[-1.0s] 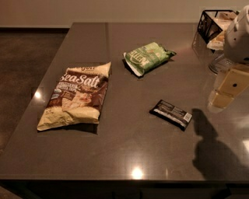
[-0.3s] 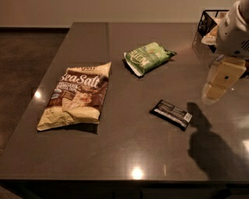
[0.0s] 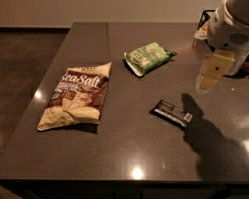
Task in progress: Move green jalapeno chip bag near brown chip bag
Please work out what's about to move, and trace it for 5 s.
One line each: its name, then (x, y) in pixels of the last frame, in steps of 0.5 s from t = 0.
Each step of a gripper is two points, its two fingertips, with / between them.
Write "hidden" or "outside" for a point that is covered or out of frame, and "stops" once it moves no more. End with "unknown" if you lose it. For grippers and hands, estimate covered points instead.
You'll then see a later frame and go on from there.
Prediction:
green jalapeno chip bag: (148, 58) (148, 58) (148, 58) (148, 58) (148, 59) (148, 59) (145, 59) (140, 57) (127, 56) (112, 59) (109, 70)
robot gripper: (200, 92)/(195, 36) (190, 83)/(181, 34) (177, 77)/(167, 35) (168, 75)/(156, 37) (160, 72)/(150, 43) (154, 69)/(147, 50) (149, 64)/(143, 52) (143, 57)/(139, 50) (131, 54)/(127, 48) (118, 58)/(114, 51) (112, 64)/(109, 49)

